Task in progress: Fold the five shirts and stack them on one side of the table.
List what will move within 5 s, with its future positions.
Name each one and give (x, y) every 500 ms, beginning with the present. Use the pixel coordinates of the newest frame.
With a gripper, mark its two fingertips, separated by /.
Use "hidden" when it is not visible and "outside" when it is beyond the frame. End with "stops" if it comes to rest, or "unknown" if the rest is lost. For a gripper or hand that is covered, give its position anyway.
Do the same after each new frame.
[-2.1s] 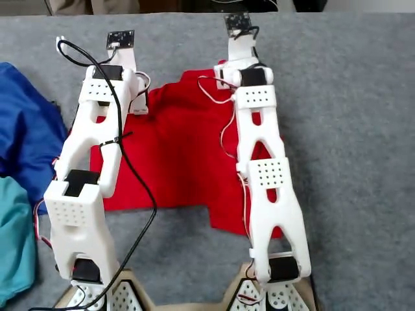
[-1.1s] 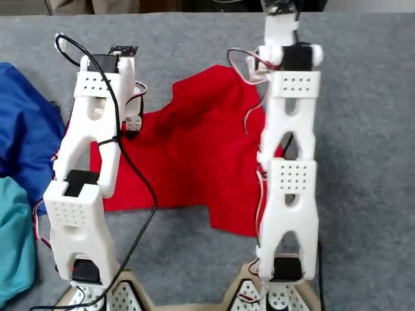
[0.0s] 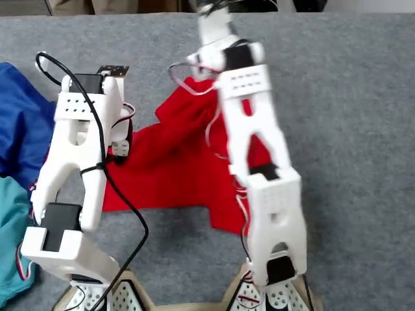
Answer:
right gripper: (211, 76)/(197, 80) (188, 89)/(174, 95) (193, 92)/(180, 98) (200, 82)/(187, 87) (199, 83)/(186, 89) (194, 90)/(184, 97) (194, 91)/(185, 96) (193, 92)/(187, 94) (192, 86)/(187, 89) (191, 79)/(186, 82) (194, 67)/(190, 70)

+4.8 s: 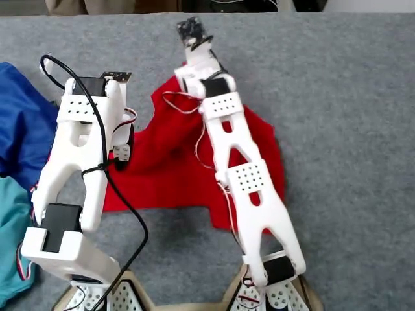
red shirt: (190, 153) (191, 146) (187, 128) (185, 131) (184, 138) (188, 159) (188, 162) stops
left gripper: (115, 155)/(120, 155) (115, 155)/(120, 155) (115, 152)/(120, 152) (111, 117)/(116, 117) (112, 103)/(117, 103) (126, 165)/(131, 165) (127, 185)/(132, 185) (127, 187)/(131, 187) stops
right gripper: (190, 75)/(185, 78) (201, 55)/(196, 58) (211, 18)/(206, 21) (255, 42)/(249, 44) (286, 75)/(281, 76) (271, 132)/(267, 135) (269, 144)/(266, 147) (271, 149)/(267, 153) (272, 155)/(269, 159) stops

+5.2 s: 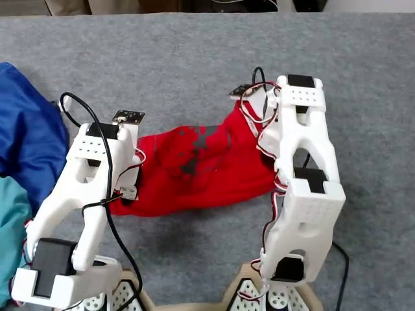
red shirt: (188, 165) (188, 165) (188, 164) (190, 151) (188, 130) (175, 115) (177, 117) (181, 128) (186, 144) stops
left gripper: (126, 190)/(130, 190) (126, 190)/(130, 190) (127, 182)/(131, 182) (123, 147)/(127, 147) (110, 98)/(115, 98) (91, 52)/(96, 52) (91, 71)/(96, 71) (96, 102)/(101, 102) (108, 141)/(113, 141) (114, 153)/(119, 153) (115, 150)/(120, 150)
right gripper: (271, 157)/(267, 161) (271, 157)/(267, 161) (272, 148)/(268, 152) (281, 102)/(277, 106) (270, 46)/(266, 50) (230, 27)/(226, 31) (231, 22)/(227, 26) (241, 38)/(237, 42) (267, 68)/(262, 74) (273, 85)/(265, 94) (250, 110)/(241, 120)

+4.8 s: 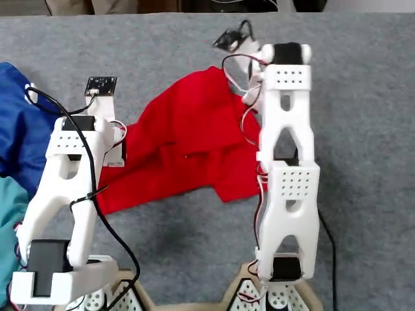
right gripper: (256, 104)/(248, 114) (242, 116)/(234, 126) (235, 124)/(227, 133) (237, 128)/(230, 137) (239, 134)/(232, 142) (239, 138)/(234, 143) (243, 137)/(239, 141) (248, 136)/(243, 140) (249, 137)/(243, 144) (246, 138)/(240, 146) (245, 138)/(239, 144)

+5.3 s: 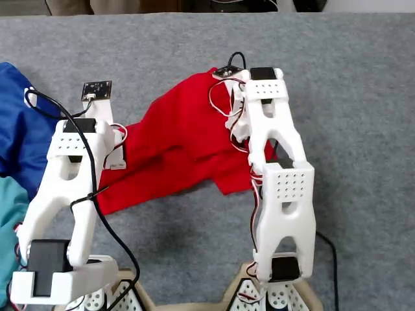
left gripper: (116, 152)/(121, 152) (116, 152)/(121, 152) (116, 152)/(121, 152) (116, 152)/(121, 152) (116, 152)/(121, 152) (116, 152)/(121, 152) (116, 150)/(121, 150) (115, 140)/(120, 140) (112, 141)/(117, 141) (116, 162)/(120, 162) (116, 168)/(123, 168)
right gripper: (244, 137)/(239, 143) (245, 138)/(239, 144) (245, 137)/(239, 143) (243, 136)/(238, 141) (243, 133)/(239, 137) (244, 126)/(240, 130) (248, 120)/(244, 124) (264, 107)/(260, 111) (278, 136)/(274, 140) (282, 158)/(278, 162) (283, 163)/(278, 168)

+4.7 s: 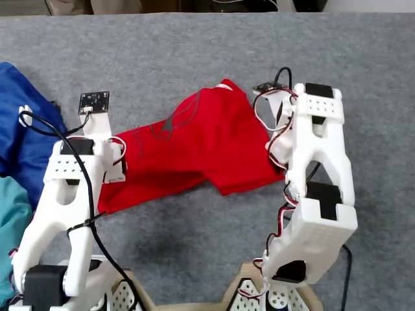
red shirt: (194, 148) (194, 149) (194, 149) (194, 149) (193, 149) (189, 149) (181, 149) (176, 149) (175, 149) (171, 143) (170, 138)
left gripper: (116, 165)/(121, 165) (117, 170)/(124, 169) (117, 174)/(128, 174) (117, 175)/(131, 175) (113, 157)/(129, 157) (106, 135)/(117, 133) (99, 134)/(106, 132) (95, 125)/(101, 124) (110, 132)/(117, 132) (100, 132)/(106, 131) (91, 124)/(96, 122)
right gripper: (282, 163)/(278, 167) (284, 163)/(279, 169) (286, 164)/(279, 172) (286, 154)/(278, 162) (263, 123)/(255, 133) (233, 104)/(226, 113) (242, 108)/(236, 114) (247, 105)/(243, 109) (235, 99)/(230, 104) (237, 93)/(233, 97) (241, 84)/(237, 89)

